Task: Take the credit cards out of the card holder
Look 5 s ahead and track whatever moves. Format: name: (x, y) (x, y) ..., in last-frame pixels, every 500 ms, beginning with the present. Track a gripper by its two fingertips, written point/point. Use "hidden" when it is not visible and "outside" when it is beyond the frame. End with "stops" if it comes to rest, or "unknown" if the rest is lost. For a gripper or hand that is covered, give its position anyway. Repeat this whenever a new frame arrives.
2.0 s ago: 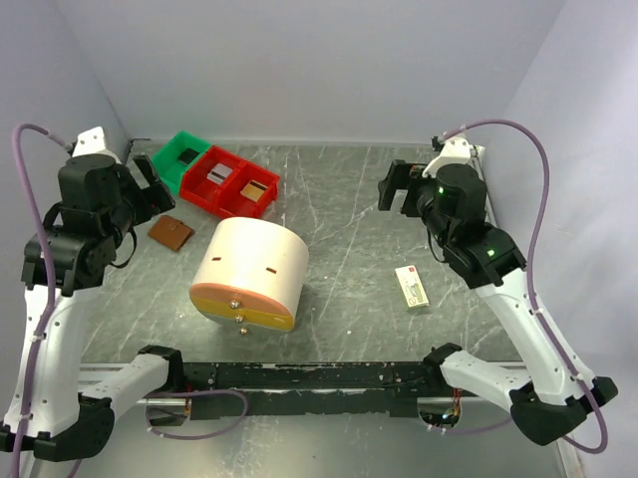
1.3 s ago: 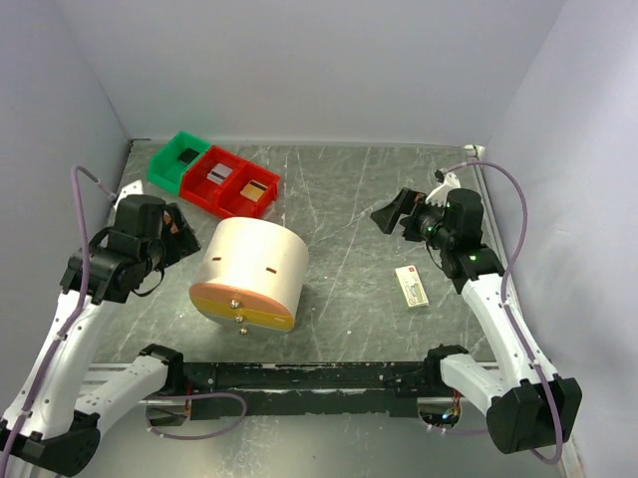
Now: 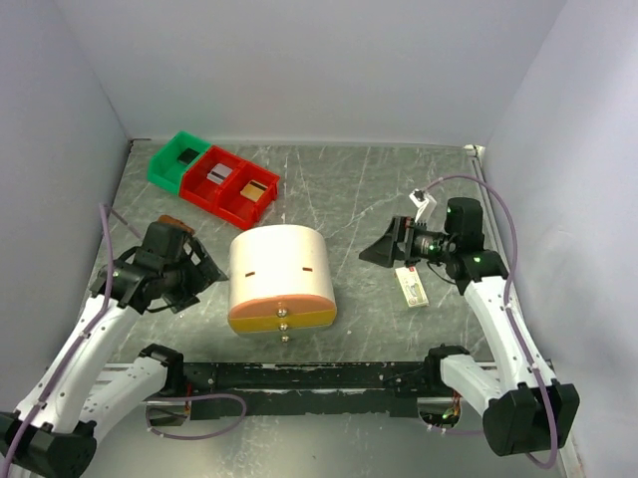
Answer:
cream rounded mini drawer cabinet: (281, 281) (299, 274) (307, 262) (328, 218) (336, 210) (336, 210) (333, 192) (329, 167) (334, 157) (335, 153) (336, 151)
robot's left gripper: (200, 299)/(227, 277) (226, 280)/(251, 260) (233, 273)/(258, 254) (258, 238)/(283, 223) (245, 229)/(272, 217) (196, 236)/(227, 222) (181, 245)/(213, 230) (180, 248)/(213, 234) (180, 250)/(213, 237) (178, 249)/(212, 239) (179, 257)/(214, 251)
robot's right gripper: (360, 255)/(378, 253) (338, 312)/(353, 305) (332, 302)/(356, 302) (348, 249)/(379, 255) (358, 250)/(388, 255) (322, 269)/(351, 273) (311, 227)/(340, 238) (315, 197)/(344, 210) (326, 185)/(355, 197) (325, 190)/(355, 196) (344, 257)/(375, 263)

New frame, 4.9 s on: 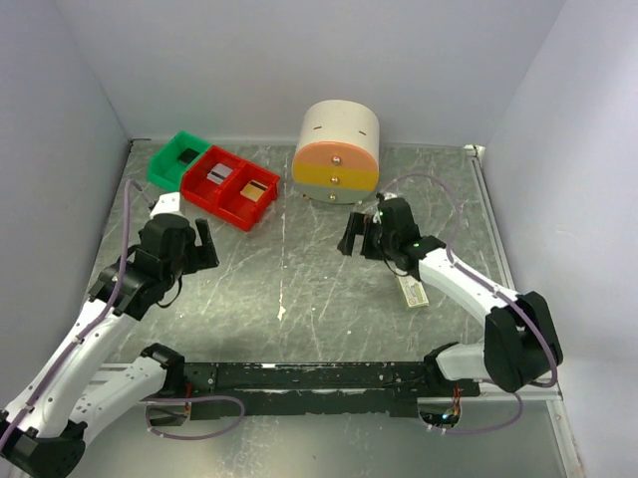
joined green and red card bins: (213, 180) (213, 180) (213, 180) (213, 180) (213, 180) (213, 180) (213, 180) (220, 185) (246, 205) (270, 220) (291, 230)
small white cardboard box: (412, 286) (422, 288) (438, 296) (455, 296) hidden hidden hidden hidden (462, 296) stops
robot's left gripper: (178, 255)/(213, 248) (180, 261)/(214, 255) (179, 260)/(214, 253) (180, 260)/(214, 254) (227, 230)/(258, 232) (255, 199)/(281, 209) (253, 197)/(274, 203) (268, 209)/(283, 215) (296, 239)/(311, 248) (325, 265)/(341, 274) (363, 263)/(381, 271)
robot's right gripper: (339, 246)/(369, 250) (372, 266)/(403, 278) (375, 267)/(407, 281) (416, 278)/(441, 303) (398, 234)/(420, 255) (389, 234)/(410, 252) (385, 234)/(407, 251) (380, 240)/(401, 258) (379, 243)/(401, 260) (376, 247)/(398, 264) (381, 247)/(405, 264)

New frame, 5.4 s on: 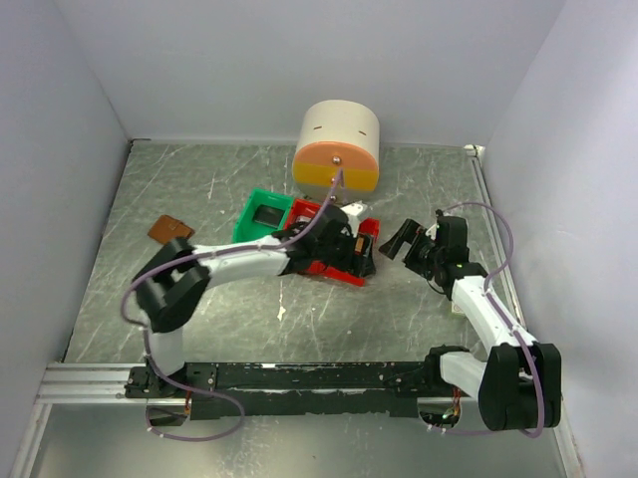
brown leather card holder: (170, 232) hidden (170, 232) (170, 232) (170, 232) (170, 232) (170, 232) (170, 232) (179, 240) (201, 258) (227, 288)
robot's left gripper: (354, 261)/(376, 272) (247, 208)/(276, 211) (238, 215)/(260, 213) (240, 227)/(260, 225) (240, 247)/(259, 244) (239, 248)/(258, 244) (228, 251)/(252, 244) (156, 208)/(182, 191) (157, 229)/(179, 214) (172, 242)/(189, 231) (215, 282)/(234, 274)
robot's right gripper: (380, 248)/(406, 264) (353, 249)/(380, 261) (349, 237)/(375, 250) (347, 230)/(374, 241) (346, 225)/(373, 235) (349, 219)/(376, 228) (351, 216)/(379, 225) (374, 211)/(405, 221) (372, 244)/(401, 255) (373, 242)/(403, 253) (368, 240)/(397, 250)

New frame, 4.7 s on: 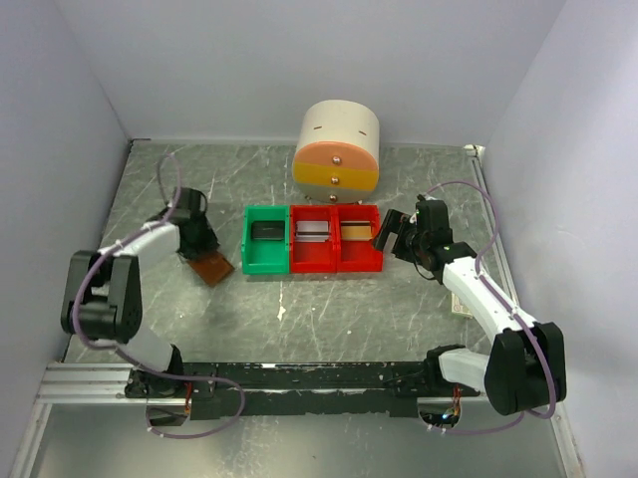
brown leather card holder: (210, 266) (238, 302) (250, 324) (249, 328) (248, 329) (262, 321) (282, 316) (304, 317) (318, 318) stops
robot's left gripper: (197, 259)/(215, 249) (225, 292)/(243, 285) (236, 311)/(252, 304) (234, 316)/(250, 309) (232, 318)/(249, 311) (230, 310)/(258, 302) (228, 293)/(258, 287) (209, 293)/(240, 281) (193, 295)/(220, 276) (250, 295)/(274, 292) (286, 321)/(309, 328)
robot's right gripper: (372, 242)/(402, 253) (358, 237)/(382, 244) (296, 328)/(310, 327) (260, 325)/(274, 327) (262, 329)/(266, 330) (269, 319)/(270, 319) (319, 304)/(320, 304) (326, 312)/(328, 312) (302, 337)/(314, 331) (323, 309)/(335, 308) (326, 314)/(334, 314)

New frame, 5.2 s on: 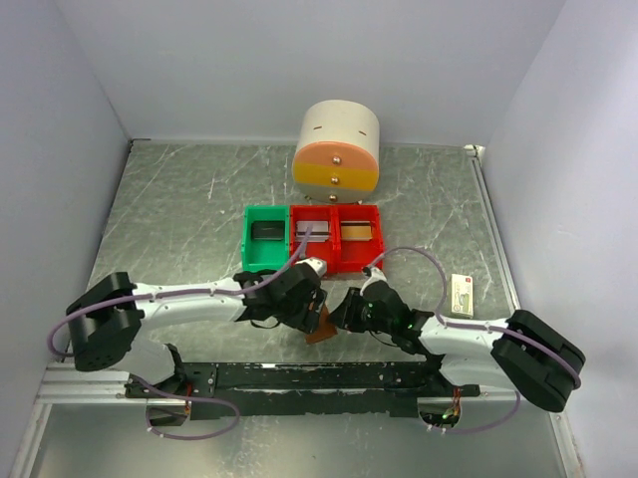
robot's left gripper: (294, 316)/(317, 326) (302, 310)/(314, 328) (311, 320)/(312, 322) (309, 320)/(313, 326) (295, 311)/(313, 320) (295, 321)/(317, 324) (295, 322)/(316, 323) (295, 321)/(309, 322) (282, 327)/(297, 328) (278, 330)/(289, 330) (278, 331)/(290, 330)

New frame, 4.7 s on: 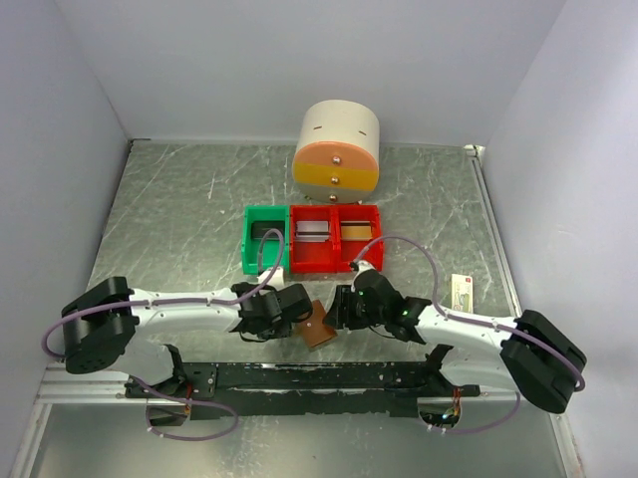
brown leather card holder: (316, 325) (316, 323) (315, 320) (316, 319) (322, 319) (331, 321) (338, 324) (330, 324) stops
robot's left gripper: (276, 332)/(287, 330) (281, 332)/(290, 330) (290, 328)/(290, 328) (297, 315)/(297, 315) (311, 314)/(311, 314) (336, 314)/(336, 314) (296, 318)/(296, 318) (286, 320)/(286, 320) (265, 321)/(293, 320) (289, 323)/(308, 321) (296, 325)/(306, 324)
robot's right gripper: (324, 320)/(336, 320) (322, 321)/(334, 320) (319, 319)/(336, 316) (307, 318)/(327, 313) (313, 306)/(337, 304) (348, 299)/(373, 306) (334, 305)/(353, 308) (317, 315)/(322, 316) (315, 322)/(319, 322) stops

